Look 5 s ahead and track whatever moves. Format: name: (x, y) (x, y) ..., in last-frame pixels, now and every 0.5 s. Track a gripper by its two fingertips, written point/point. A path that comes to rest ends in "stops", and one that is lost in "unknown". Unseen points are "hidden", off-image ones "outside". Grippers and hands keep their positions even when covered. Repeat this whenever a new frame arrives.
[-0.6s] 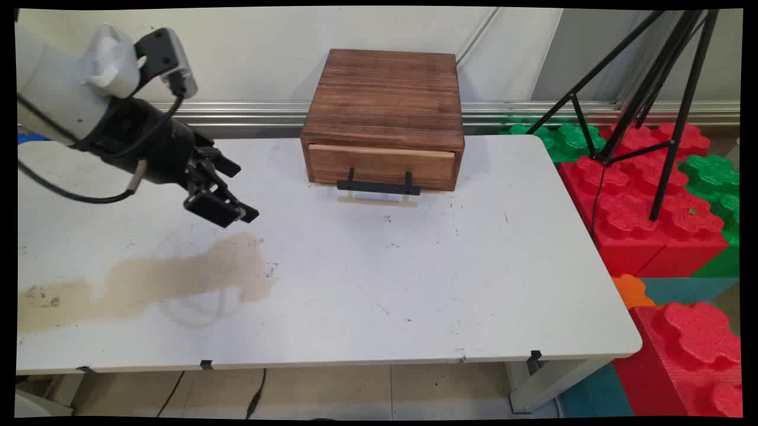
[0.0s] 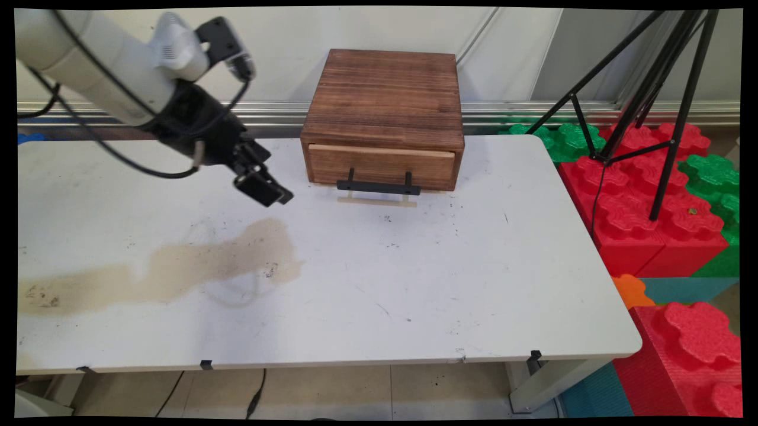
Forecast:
wooden drawer with black handle: (385, 131) (385, 131) (385, 131) (385, 131) (385, 131) (385, 131) (385, 131) (385, 132) (385, 136) (383, 144) (382, 154)
black robot gripper: (289, 198)/(268, 155) (316, 195)/(298, 156) (343, 192)/(327, 157) (369, 190)/(356, 158) (379, 198)/(366, 164) (389, 206)/(376, 170) (397, 214)/(384, 177) (397, 221)/(385, 184) (395, 229)/(384, 190) (394, 242)/(382, 202) (391, 258)/(380, 216)

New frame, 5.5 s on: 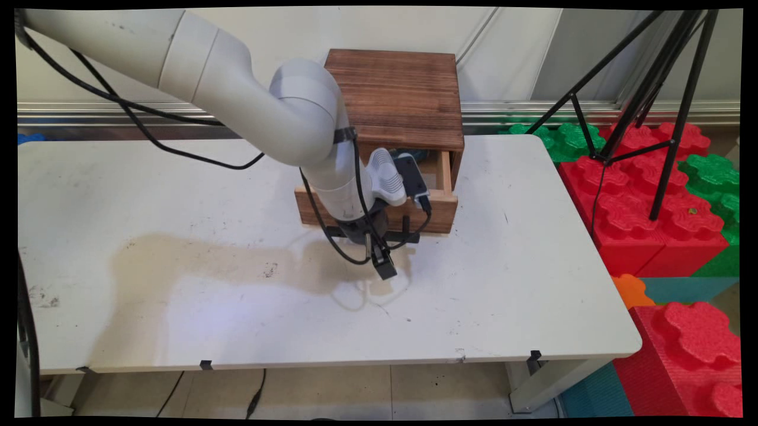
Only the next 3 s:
wooden drawer with black handle: (381, 166) (380, 175) (379, 183) (378, 192) (377, 201) (376, 209) (375, 217)
blue snack packet: (398, 161) (398, 169) (398, 176) (397, 183) (397, 190) (397, 196) (397, 202)
black robot gripper: (388, 275)/(378, 231) (387, 290)/(377, 244) (386, 305)/(375, 257) (385, 320)/(374, 269) (383, 334)/(372, 281) (382, 347)/(371, 293) (381, 359)/(370, 303)

